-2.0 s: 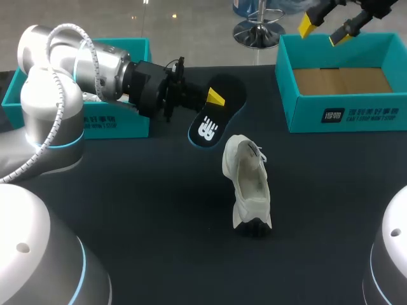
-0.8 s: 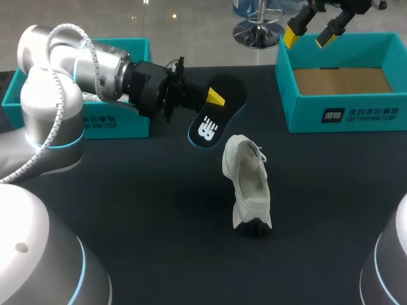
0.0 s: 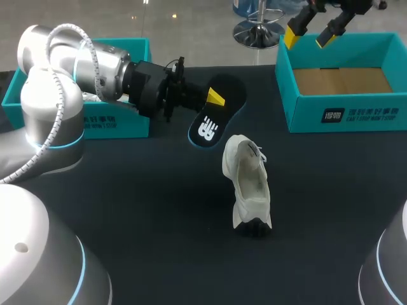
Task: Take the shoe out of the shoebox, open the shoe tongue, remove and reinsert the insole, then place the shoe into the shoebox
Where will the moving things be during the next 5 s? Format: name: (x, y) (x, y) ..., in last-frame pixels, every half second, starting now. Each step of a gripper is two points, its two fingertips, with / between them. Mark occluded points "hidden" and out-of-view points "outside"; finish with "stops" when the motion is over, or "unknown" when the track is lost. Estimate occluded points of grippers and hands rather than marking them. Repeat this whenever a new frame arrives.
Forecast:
black insole with blue edge: (218, 111) (218, 111) (218, 111) (218, 111) (218, 111) (217, 116) (221, 140) (226, 167) (227, 180) (228, 186) (229, 187)
robot's left gripper: (223, 104)/(222, 107) (223, 104)/(222, 107) (223, 104)/(222, 107) (223, 104)/(222, 107) (223, 104)/(222, 107) (222, 109)/(221, 111) (221, 132)/(221, 134) (231, 162)/(230, 164) (232, 176)/(231, 178) (234, 182)/(232, 184) (235, 183)/(233, 185)

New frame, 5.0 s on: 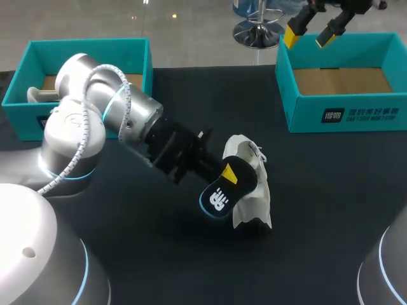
black insole with blue edge: (229, 187) (233, 197) (232, 198) (232, 199) (238, 199) (246, 199) (248, 195) (250, 191) (250, 188) stops
robot's left gripper: (235, 183)/(233, 185) (239, 193)/(237, 195) (245, 205)/(244, 207) (234, 196)/(233, 198) (242, 195)/(240, 197) (251, 196)/(250, 198) (251, 193)/(250, 195) (253, 189)/(251, 191) (252, 186)/(251, 188) (248, 184)/(247, 186) (250, 184)/(247, 188)

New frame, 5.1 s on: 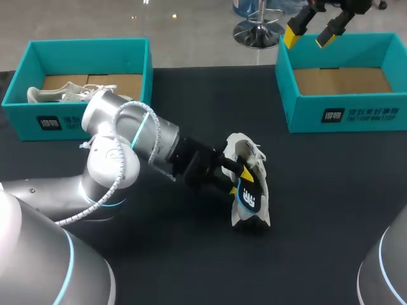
robot's left gripper: (252, 182)/(246, 190) (255, 175)/(243, 194) (244, 183)/(243, 185) (239, 181)/(239, 182) (246, 174)/(238, 186) (247, 180)/(244, 184) (244, 179)/(243, 180) (243, 180)/(241, 184) (254, 173)/(240, 191) (250, 183)/(249, 184) (247, 181)/(246, 183)

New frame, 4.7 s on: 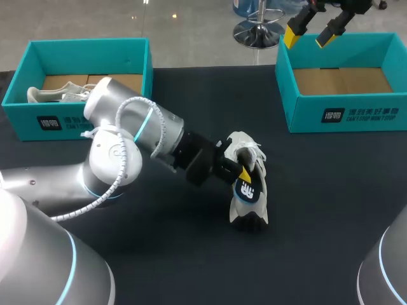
robot's left gripper: (249, 182)/(248, 183) (246, 181)/(245, 182) (255, 177)/(243, 192) (248, 183)/(245, 186) (247, 184)/(245, 186) (249, 184)/(247, 186) (252, 181)/(247, 187) (249, 187)/(247, 188) (249, 183)/(247, 184) (251, 180)/(244, 187) (247, 181)/(240, 188)

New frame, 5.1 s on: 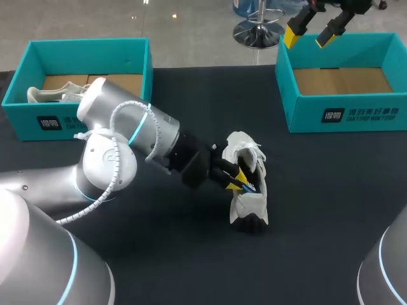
robot's left gripper: (246, 183)/(242, 187) (246, 185)/(245, 186) (245, 183)/(245, 184) (249, 182)/(242, 189) (254, 166)/(232, 188) (257, 167)/(227, 187) (258, 165)/(227, 181) (254, 169)/(243, 173) (252, 183)/(252, 183) (243, 189)/(243, 189) (245, 193)/(244, 193)
robot's right gripper: (288, 46)/(317, 45) (288, 46)/(317, 45) (288, 46)/(317, 45) (288, 46)/(317, 45) (288, 46)/(317, 45) (288, 46)/(317, 45) (288, 46)/(317, 45) (296, 43)/(326, 43) (309, 48)/(339, 48) stops

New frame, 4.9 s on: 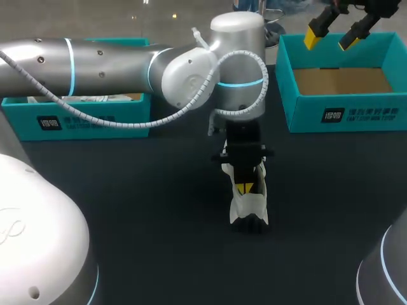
robot's left gripper: (244, 193)/(244, 193) (243, 190)/(243, 190) (241, 192)/(241, 192) (245, 193)/(245, 193) (246, 199)/(246, 199) (248, 197)/(247, 197) (247, 194)/(246, 194) (246, 201)/(245, 201) (248, 185)/(247, 185) (256, 184)/(244, 185) (263, 182)/(231, 187)

